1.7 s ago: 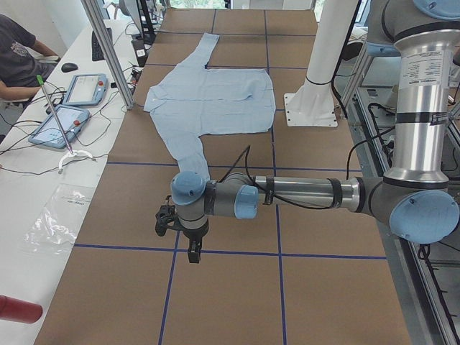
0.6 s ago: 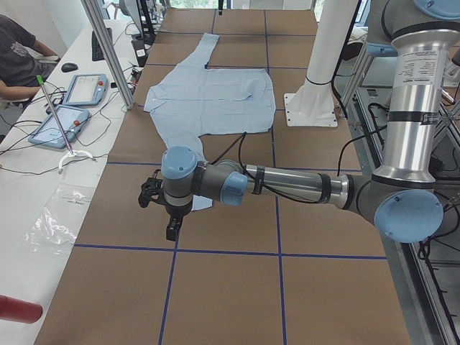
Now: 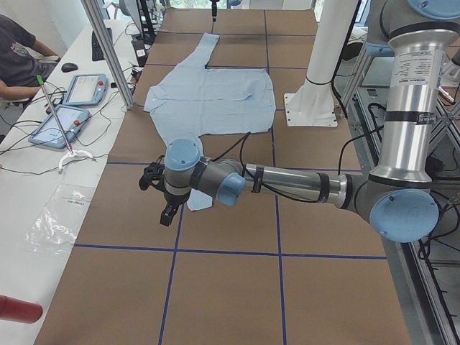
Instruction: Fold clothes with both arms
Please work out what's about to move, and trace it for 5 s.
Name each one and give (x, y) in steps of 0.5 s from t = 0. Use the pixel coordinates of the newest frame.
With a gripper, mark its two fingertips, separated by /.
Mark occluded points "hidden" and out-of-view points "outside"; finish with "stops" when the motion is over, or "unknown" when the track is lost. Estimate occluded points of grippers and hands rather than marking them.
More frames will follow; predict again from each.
robot's left gripper: (169, 222)/(181, 201) (166, 220)/(180, 198) (166, 220)/(179, 199) (166, 219)/(179, 198) (166, 218)/(179, 197) (165, 218)/(179, 197) (165, 218)/(178, 197) (165, 219)/(179, 198) (166, 225)/(179, 204) (166, 232)/(179, 211) (164, 231)/(177, 209)
robot's right gripper: (215, 23)/(214, 18) (211, 30)/(210, 24) (215, 37)/(213, 31) (217, 39)/(216, 33) (217, 39)/(216, 36) (215, 39)/(215, 39) (208, 34)/(208, 33) (201, 35)/(201, 35) (195, 53)/(194, 53) (187, 78)/(187, 78) (191, 99)/(191, 98)

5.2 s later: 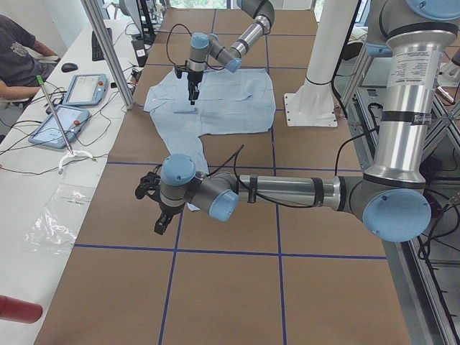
robot's left gripper: (163, 229)/(176, 207) (170, 206)/(180, 186) (176, 198)/(184, 179) (176, 197)/(184, 179) (176, 198)/(184, 179) (177, 200)/(185, 181) (177, 201)/(185, 182) (183, 199)/(188, 180) (206, 197)/(204, 181) (212, 205)/(209, 191) (213, 208)/(210, 197)
robot's right gripper: (193, 106)/(191, 102) (194, 109)/(192, 100) (194, 108)/(193, 99) (191, 111)/(192, 102) (193, 116)/(194, 106) (193, 121)/(193, 112) (190, 124)/(190, 116) (191, 113)/(193, 104) (189, 91)/(192, 82) (191, 77)/(192, 68) (191, 75)/(193, 67)

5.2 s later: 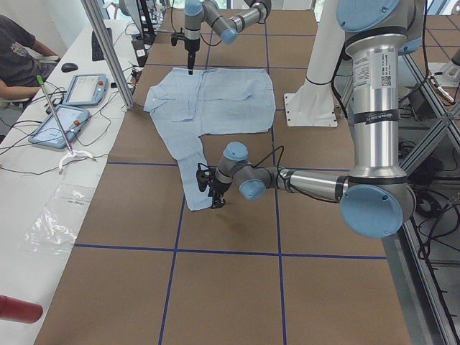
light blue shirt: (206, 113) (206, 113) (206, 113) (206, 113) (206, 113) (206, 112) (207, 110) (208, 108) (209, 105) (210, 103) (211, 101)
robot's left gripper: (212, 208)/(210, 197) (212, 208)/(209, 197) (213, 208)/(210, 198) (212, 208)/(210, 199) (212, 207)/(210, 201) (210, 201)/(210, 200) (206, 177)/(206, 177) (195, 131)/(195, 130) (194, 85)/(194, 85) (191, 64)/(191, 64) (193, 58)/(193, 58)
robot's right gripper: (191, 76)/(193, 67) (191, 76)/(193, 68) (192, 77)/(193, 68) (192, 77)/(194, 68) (193, 77)/(194, 68) (193, 76)/(194, 68) (200, 68)/(201, 60) (207, 54)/(207, 46) (214, 42)/(212, 34) stops

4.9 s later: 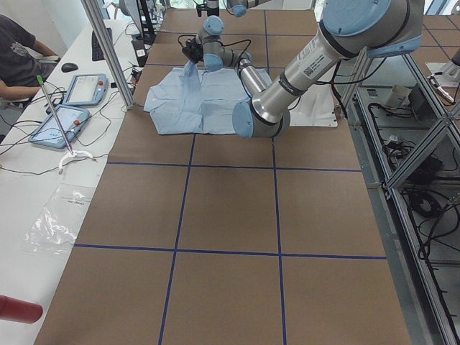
robot's left gripper: (192, 58)/(192, 58) (196, 60)/(196, 60) (206, 70)/(206, 69) (219, 72)/(212, 61) (221, 75)/(213, 61) (231, 89)/(225, 73) (237, 97)/(233, 81) stops
robot's right gripper: (216, 39)/(213, 32) (216, 40)/(214, 32) (215, 40)/(213, 33) (215, 40)/(213, 33) (216, 42)/(214, 36) (226, 51)/(226, 46) (244, 65)/(244, 59) (255, 73)/(256, 66) (260, 75)/(260, 68) (261, 75)/(261, 71) (261, 73)/(261, 73)

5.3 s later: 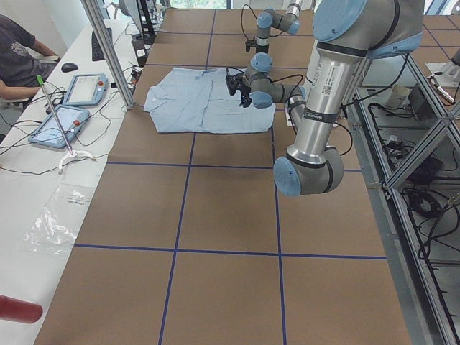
light blue shirt: (211, 101) (211, 101) (211, 101) (211, 101) (211, 101) (211, 101) (209, 101) (206, 100) (203, 100) (197, 99) (193, 99)
robot's left gripper: (241, 105)/(236, 89) (257, 122)/(252, 108) (269, 129)/(264, 118) (269, 131)/(265, 122) (268, 133)/(265, 126) (267, 132)/(266, 128) (267, 128)/(266, 127) (262, 117)/(262, 117) (248, 109)/(248, 109) (238, 106)/(238, 106) (222, 102)/(222, 102)
robot's right gripper: (261, 72)/(261, 72) (259, 71)/(259, 71) (258, 71)/(258, 71) (258, 71)/(258, 71) (258, 70)/(258, 70) (258, 70)/(258, 70) (257, 69)/(257, 69) (252, 65)/(252, 65) (243, 59)/(243, 59) (231, 52)/(231, 52) (214, 53)/(214, 53)

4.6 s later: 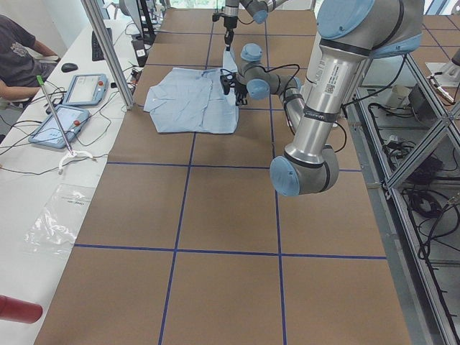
light blue shirt: (196, 99) (192, 99) (189, 99) (186, 99) (184, 99) stops
robot's left gripper: (236, 105)/(236, 105) (217, 103)/(217, 103) (195, 112)/(195, 111) (182, 111)/(182, 111) (174, 115)/(174, 115) (171, 116)/(171, 116) (170, 117)/(170, 117) (170, 118)/(169, 114) (171, 122)/(165, 107) stops
robot's right gripper: (227, 52)/(227, 52) (209, 52)/(209, 52) (194, 50)/(195, 49) (186, 52)/(186, 52) (181, 55)/(181, 54) (178, 56)/(178, 56) (176, 57)/(176, 57) (175, 61)/(177, 59) (176, 63)/(183, 58) (198, 68)/(203, 62) (211, 73)/(215, 67)

